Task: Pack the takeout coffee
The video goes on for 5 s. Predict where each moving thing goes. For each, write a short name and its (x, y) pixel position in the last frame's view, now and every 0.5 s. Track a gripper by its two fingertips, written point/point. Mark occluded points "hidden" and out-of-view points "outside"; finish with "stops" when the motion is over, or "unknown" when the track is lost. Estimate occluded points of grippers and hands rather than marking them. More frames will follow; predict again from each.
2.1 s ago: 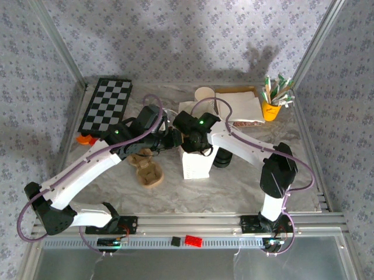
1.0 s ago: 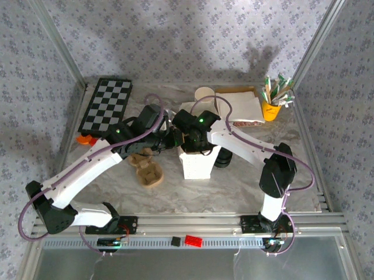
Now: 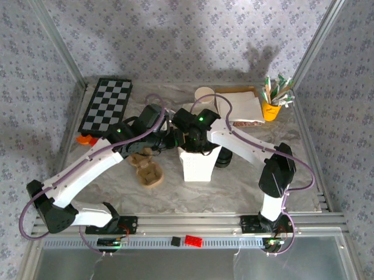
robot's right gripper: (186, 152)/(209, 150) (187, 152)/(210, 150) (187, 150)/(210, 148) (187, 150)/(210, 148) (188, 149)/(212, 147) (188, 148)/(212, 146) (188, 148)/(212, 146) (189, 147)/(210, 145) (189, 145)/(204, 144) (190, 142)/(202, 142) (189, 139)/(200, 139)

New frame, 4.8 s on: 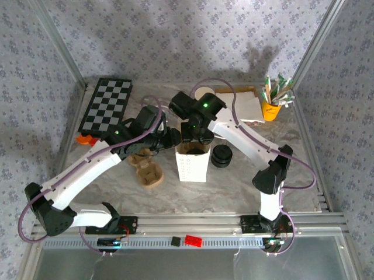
wooden stirrer: (268, 96) (268, 96) (268, 96) (268, 96) hidden hidden hidden (270, 97) (270, 95) (270, 92) (250, 86)
robot's left gripper: (172, 140)/(178, 138) (168, 140)/(176, 137) (162, 139)/(172, 136) (156, 135)/(166, 132) (133, 116)/(145, 113) (129, 109)/(143, 105) (129, 101)/(144, 97) (130, 99)/(145, 95) (130, 99)/(145, 95) (130, 99)/(145, 95) (126, 108)/(140, 104)
robot's right gripper: (189, 140)/(200, 139) (189, 140)/(199, 139) (189, 139)/(198, 138) (188, 134)/(196, 133) (214, 111)/(227, 111) (260, 99)/(273, 102) (262, 86)/(273, 87) (267, 85)/(273, 84) (271, 82)/(271, 82) (274, 71)/(274, 71) (260, 69)/(260, 69)

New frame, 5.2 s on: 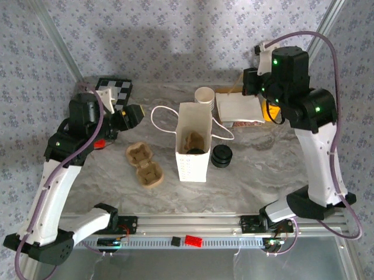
wooden stirrer: (236, 83) (202, 102) (198, 116) (193, 129) (189, 142) stops
robot's left gripper: (126, 114)/(140, 110) (130, 125)/(146, 121) (130, 127)/(147, 122) (131, 127)/(148, 122) (137, 121)/(156, 118) (146, 115)/(166, 115) (150, 112)/(172, 113) (151, 110)/(174, 112) (151, 110)/(174, 111) stops
robot's right gripper: (247, 72)/(247, 72) (212, 90)/(213, 89) (193, 105)/(196, 104) (195, 107)/(209, 104) (226, 106)/(243, 109) (239, 120)/(256, 127) (237, 124)/(253, 127) (234, 117)/(248, 117) (228, 119)/(241, 113) (229, 119)/(238, 114) (232, 117)/(236, 114)

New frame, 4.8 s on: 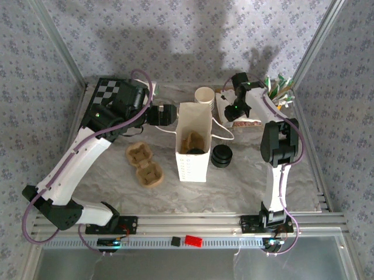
white napkin: (240, 107) (240, 106) (242, 103) (244, 101) (253, 97) (251, 99) (247, 95) (245, 92) (248, 92) (233, 93) (208, 92)
robot's left gripper: (149, 110)/(172, 111) (148, 110)/(171, 111) (146, 107)/(169, 108) (145, 101)/(169, 106) (191, 104)/(210, 125) (225, 106)/(236, 133) (237, 93)/(251, 118) (235, 85)/(253, 107) (245, 94)/(250, 100) (232, 97)/(232, 97) (187, 100)/(187, 100)
robot's right gripper: (230, 119)/(237, 114) (234, 114)/(235, 114) (239, 104)/(240, 104) (250, 89)/(250, 89) (262, 82)/(262, 82) (263, 85)/(263, 85) (256, 83)/(256, 83) (252, 80)/(252, 80) (250, 82)/(250, 82) (261, 65)/(267, 76) (252, 81)/(266, 94)

